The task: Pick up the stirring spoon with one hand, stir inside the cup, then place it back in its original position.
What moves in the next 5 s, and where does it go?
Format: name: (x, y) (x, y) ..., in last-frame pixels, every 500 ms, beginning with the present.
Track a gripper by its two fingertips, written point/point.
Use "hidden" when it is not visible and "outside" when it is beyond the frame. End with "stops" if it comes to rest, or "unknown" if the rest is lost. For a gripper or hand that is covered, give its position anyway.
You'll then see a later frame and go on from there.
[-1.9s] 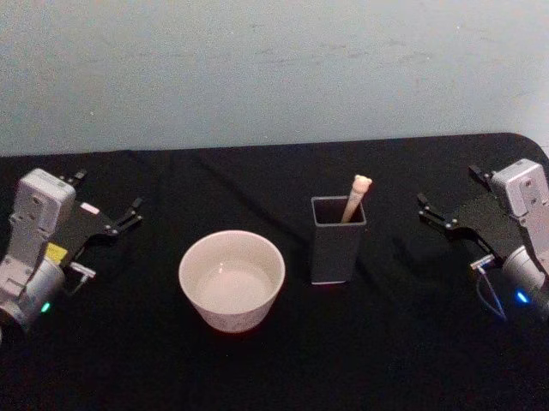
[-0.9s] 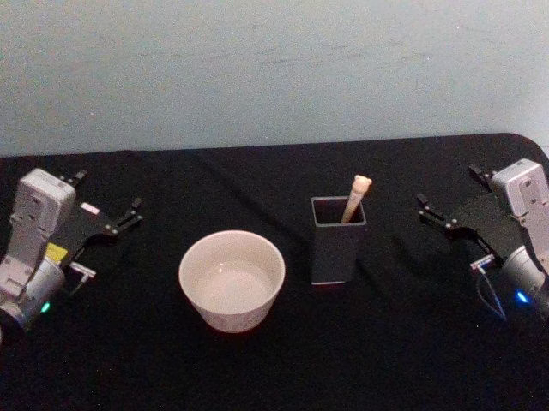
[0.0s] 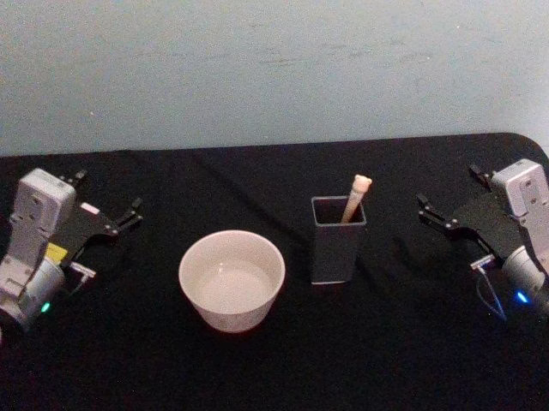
robot's right gripper: (424, 199)/(473, 171) (416, 199)/(465, 172) (395, 202)/(438, 176) (355, 213)/(389, 179) (350, 199)/(381, 166) (343, 198)/(374, 167) (338, 202)/(368, 171) (337, 202)/(366, 171) (342, 194)/(359, 176) (349, 190)/(356, 182) (346, 186)/(352, 179)

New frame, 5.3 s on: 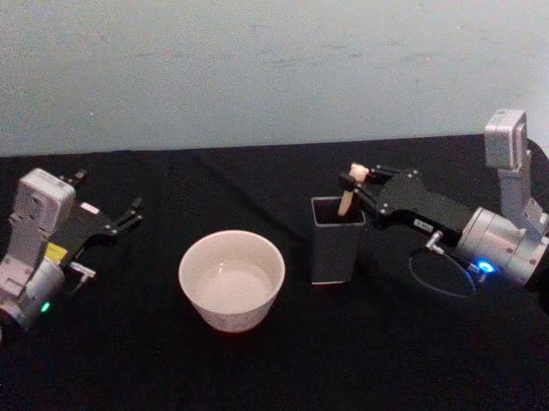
metal spoon with cream bear handle: (341, 213) (351, 170) (321, 163) (265, 181) (236, 208) (228, 236) (232, 240) (243, 248) (230, 259) (221, 257) (237, 253)
robot's right gripper: (346, 178)/(353, 170) (361, 133)/(370, 125) (349, 103)/(359, 94) (271, 126)/(279, 117) (227, 186)/(234, 176) (221, 207)/(228, 197) (225, 210)/(232, 200) (243, 218)/(250, 208) (222, 235)/(228, 224) (209, 219)/(216, 209) (237, 213)/(244, 203)

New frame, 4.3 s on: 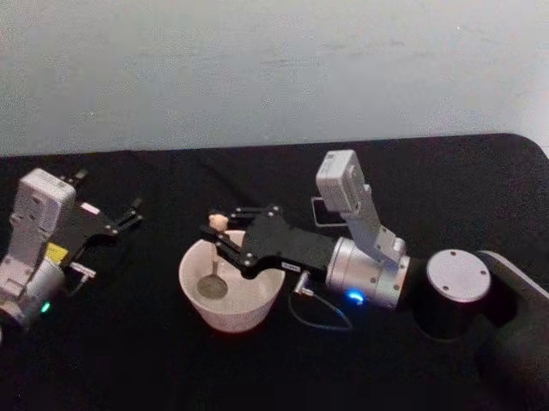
metal spoon with cream bear handle: (214, 259) (231, 255) (247, 251) (231, 250) (223, 248) (243, 244) (244, 259) (236, 249) (242, 240) (255, 253) (242, 267)
robot's right gripper: (207, 230)/(214, 219) (226, 210)/(233, 200) (241, 221)/(248, 211) (214, 237)/(221, 226) (216, 215)/(223, 204) (240, 213)/(247, 202) (233, 238)/(240, 226) (213, 229)/(220, 218) (234, 210)/(241, 200) (254, 221)/(260, 210) (232, 243)/(238, 231)

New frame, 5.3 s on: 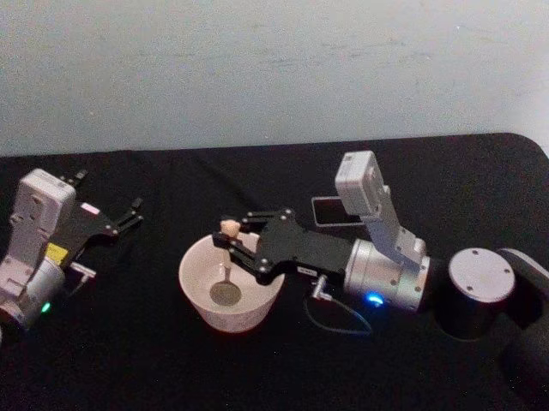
metal spoon with cream bear handle: (227, 265) (233, 241) (242, 223) (264, 205) (305, 185) (346, 164) (341, 194) (336, 221) (335, 230) (337, 228) (341, 225)
robot's right gripper: (218, 235)/(225, 224) (225, 211)/(232, 200) (237, 207)/(243, 196) (254, 156)/(262, 144) (314, 113)/(322, 101) (346, 133)/(354, 122) (340, 163)/(347, 153) (333, 193)/(340, 185) (330, 202)/(337, 194) (329, 206)/(338, 195) (320, 213)/(344, 186)

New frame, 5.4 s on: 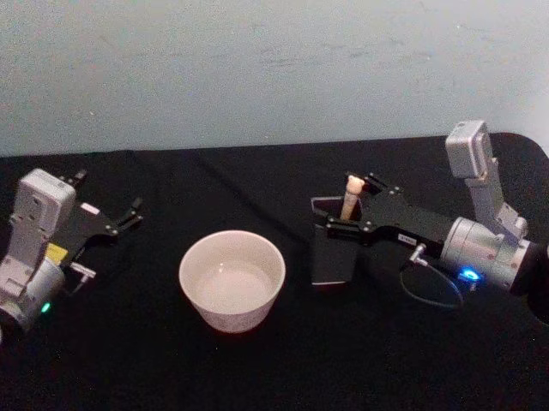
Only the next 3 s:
robot's right gripper: (318, 214)/(349, 179) (358, 149)/(400, 119) (381, 181)/(427, 159) (377, 200)/(421, 179) stops

